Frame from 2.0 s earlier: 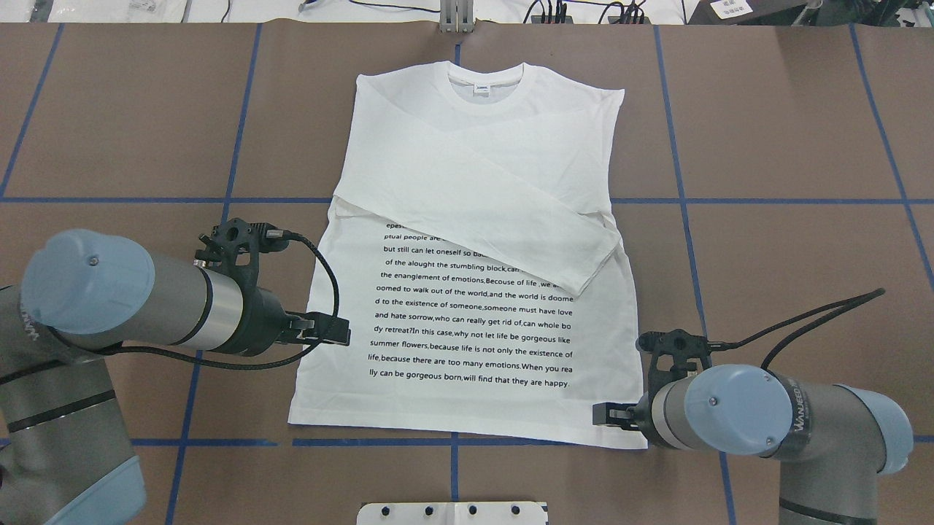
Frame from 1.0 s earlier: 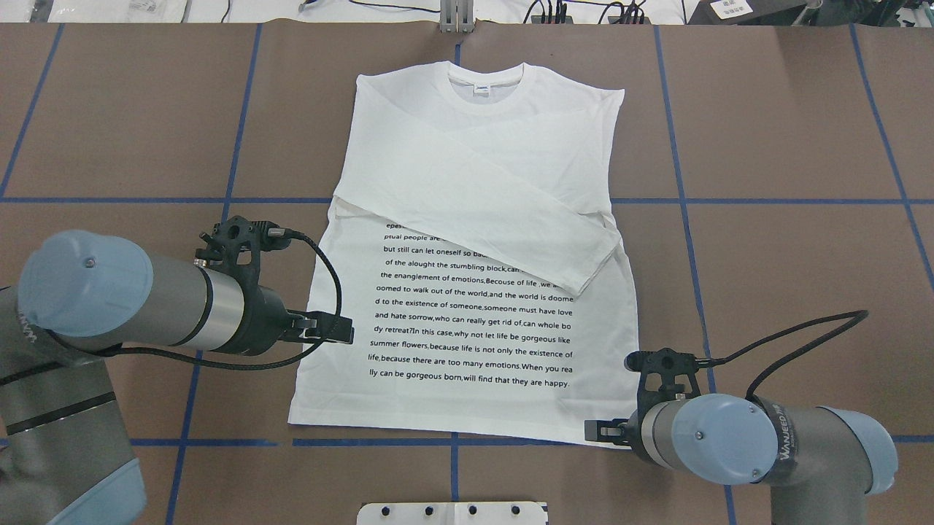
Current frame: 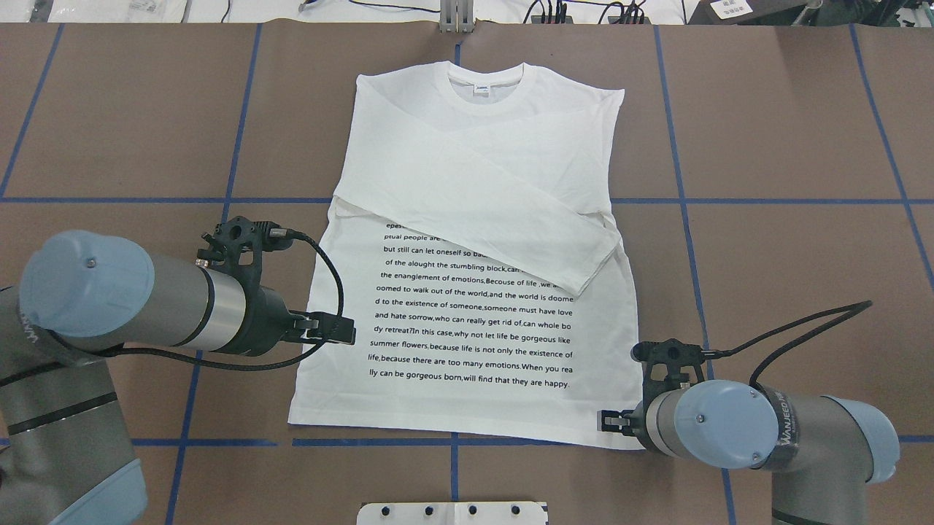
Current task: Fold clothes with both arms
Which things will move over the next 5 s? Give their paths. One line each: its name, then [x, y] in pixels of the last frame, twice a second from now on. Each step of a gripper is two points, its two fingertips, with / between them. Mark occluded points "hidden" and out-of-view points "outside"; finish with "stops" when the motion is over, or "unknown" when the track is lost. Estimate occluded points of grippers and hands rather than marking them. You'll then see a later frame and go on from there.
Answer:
robot's left gripper: [296, 333]/[352, 336] [296, 331]/[351, 334] [295, 331]/[351, 334] [296, 331]/[352, 334] [298, 341]/[354, 341] [305, 412]/[364, 408] [285, 407]/[343, 404] [273, 411]/[330, 408] [276, 412]/[326, 409] [288, 407]/[318, 405] [302, 406]/[314, 406]
robot's right gripper: [612, 423]/[659, 426] [615, 426]/[651, 429] [617, 425]/[644, 427] [629, 425]/[631, 425] [625, 421]/[627, 421] [622, 412]/[624, 412] [623, 407]/[625, 407] [623, 403]/[625, 404] stops

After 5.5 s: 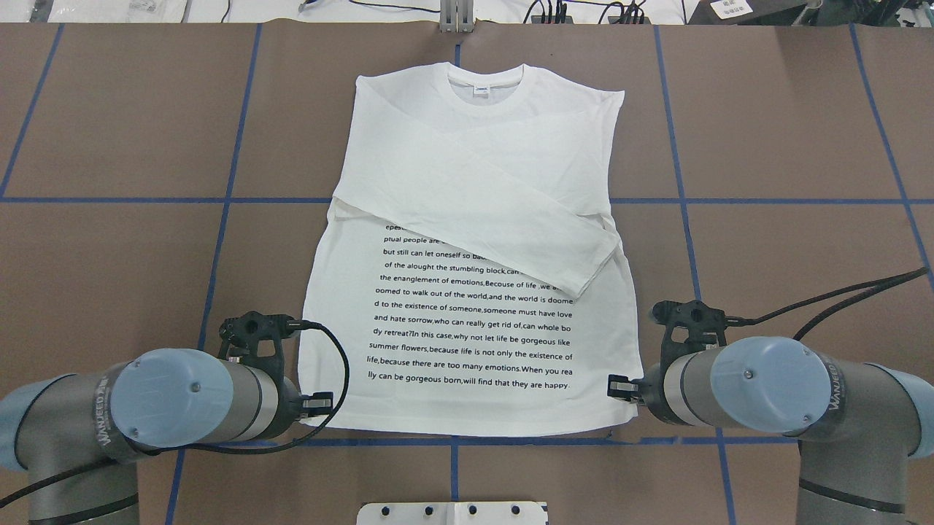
white long-sleeve shirt: [474, 255] [469, 280] [460, 323] [458, 299] [456, 261] [450, 236] [448, 224] [449, 218] stops
robot's left gripper: [307, 408]/[309, 408] [303, 438]/[305, 438] [292, 507]/[294, 507] [286, 414]/[288, 414] [278, 272]/[280, 272] [271, 178]/[273, 178] [289, 137]/[291, 137] [302, 128]/[303, 127] [306, 128]/[309, 127] [284, 130]/[321, 122] [264, 136]/[315, 124]
robot's right gripper: [630, 395]/[632, 396] [639, 433]/[641, 433] [652, 493]/[654, 493] [624, 393]/[626, 394] [644, 267]/[646, 268] [607, 165]/[609, 166] [599, 131]/[600, 132] [593, 128]/[595, 129] [570, 129]/[573, 131] [548, 123]/[586, 142] [558, 190]/[606, 211]

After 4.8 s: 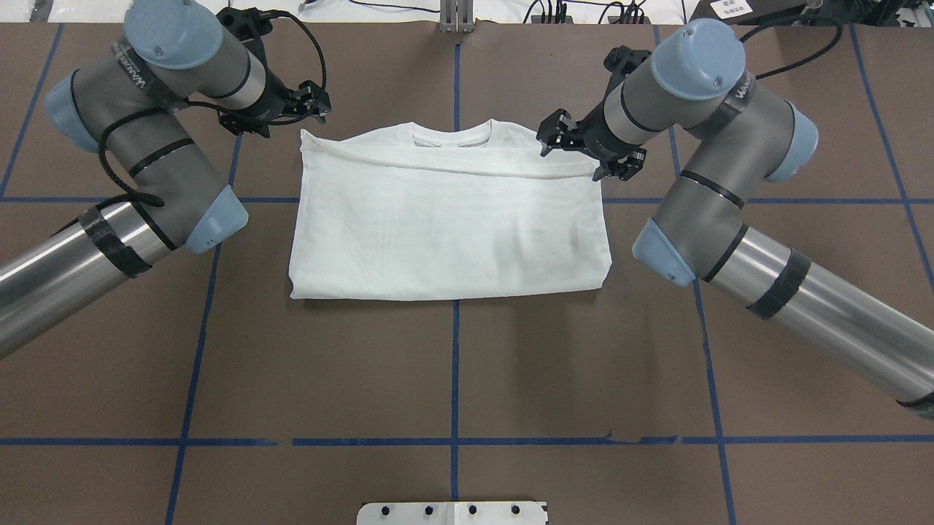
white long-sleeve shirt: [451, 214] [451, 214] [451, 214] [451, 215] [453, 216] [461, 221] [517, 254] [553, 313] [569, 352] [575, 367] [575, 367]
robot's left gripper: [270, 132]/[321, 120] [264, 139]/[315, 127] [264, 139]/[315, 127] [264, 139]/[315, 127] [262, 136]/[314, 124] [262, 135]/[313, 123] [266, 136]/[318, 125] [278, 150]/[330, 141] [284, 156]/[335, 148] [307, 168]/[359, 159] [368, 274]/[419, 254]
robot's right gripper: [545, 151]/[593, 173] [565, 217]/[612, 239] [566, 245]/[615, 267] [563, 265]/[612, 286] [572, 272]/[610, 288] [608, 284]/[610, 285] [670, 320]/[672, 321] [675, 443]/[678, 444] outside [634, 486]/[693, 504] [624, 345]/[683, 373]

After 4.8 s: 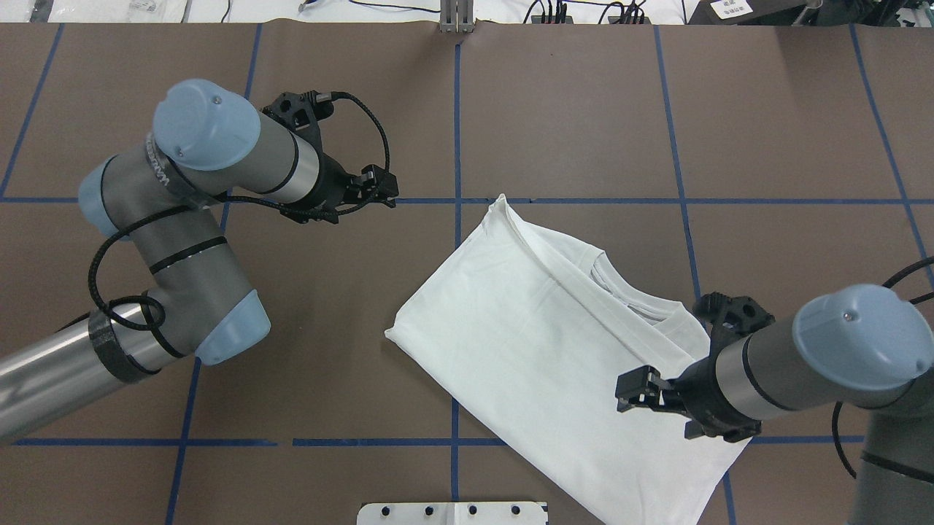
white long-sleeve shirt: [575, 367] [575, 367] [575, 367] [574, 366] [567, 358] [560, 351] [533, 321] [496, 280] [460, 240] stops
robot's left gripper: [338, 215]/[390, 201] [391, 332]/[441, 307] [384, 357]/[433, 333] [379, 354]/[426, 330] [393, 346]/[417, 334] [403, 316]/[405, 315] [361, 229]/[363, 228] [355, 150]/[357, 149] [379, 108]/[381, 107] [360, 96]/[386, 87] [319, 78]/[364, 62]
robot's right gripper: [622, 410]/[684, 434] [633, 303]/[690, 333] [632, 281]/[689, 312] [630, 277]/[686, 308] [631, 275]/[687, 307] [633, 272]/[689, 304] [636, 256]/[691, 289] [623, 239]/[678, 272] [622, 238]/[676, 271] [623, 238]/[677, 270] [601, 227]/[658, 251]

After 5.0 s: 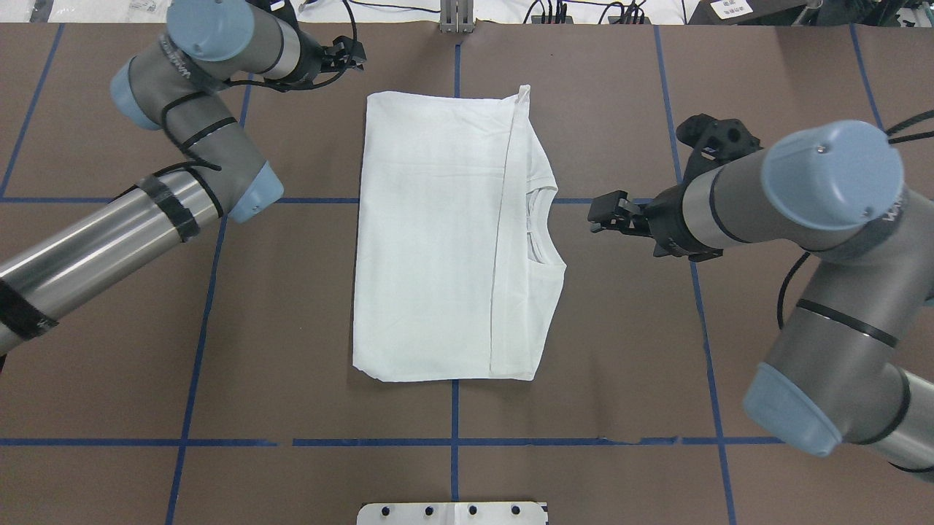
robot's left gripper: [316, 81]/[361, 65] [279, 137]/[326, 123] [253, 170]/[299, 157] [249, 174]/[295, 161] [249, 175]/[295, 162] [251, 177]/[297, 164] [252, 177]/[298, 164] [253, 177]/[299, 164] [256, 178]/[302, 165] [260, 180]/[306, 168] [297, 234]/[342, 214]
robot's right gripper: [596, 227]/[654, 249] [540, 225]/[598, 232] [493, 238]/[548, 240] [487, 287]/[541, 284] [487, 295]/[539, 289] [497, 297]/[549, 290] [506, 295]/[558, 287] [530, 292]/[583, 284] [573, 293]/[627, 282] [571, 282]/[628, 270] [573, 287]/[634, 279]

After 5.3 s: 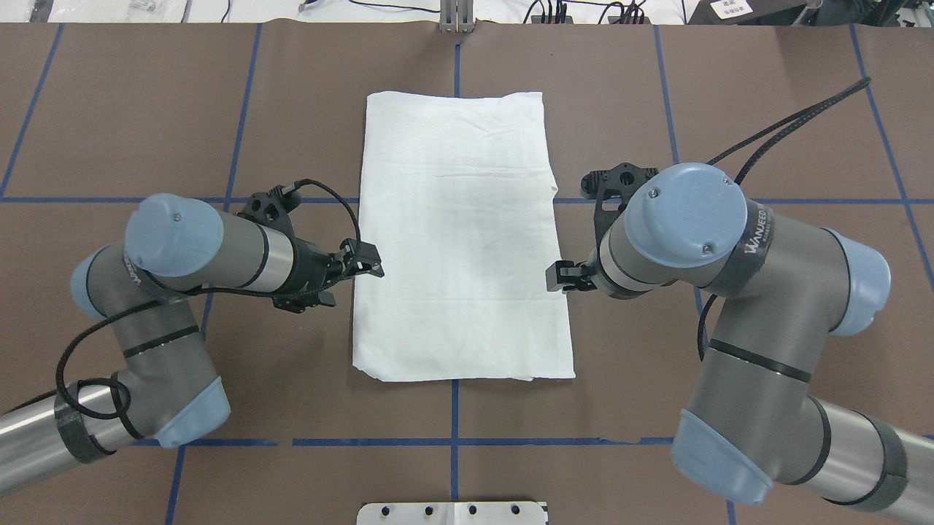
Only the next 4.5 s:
robot's left gripper: [334, 295]/[379, 269] [346, 353]/[394, 324] [341, 366]/[388, 338] [345, 364]/[388, 340] [349, 366]/[388, 344] [353, 377]/[391, 357] [368, 372]/[383, 365] [361, 367]/[385, 354] [352, 369]/[387, 350] [350, 370]/[386, 350]

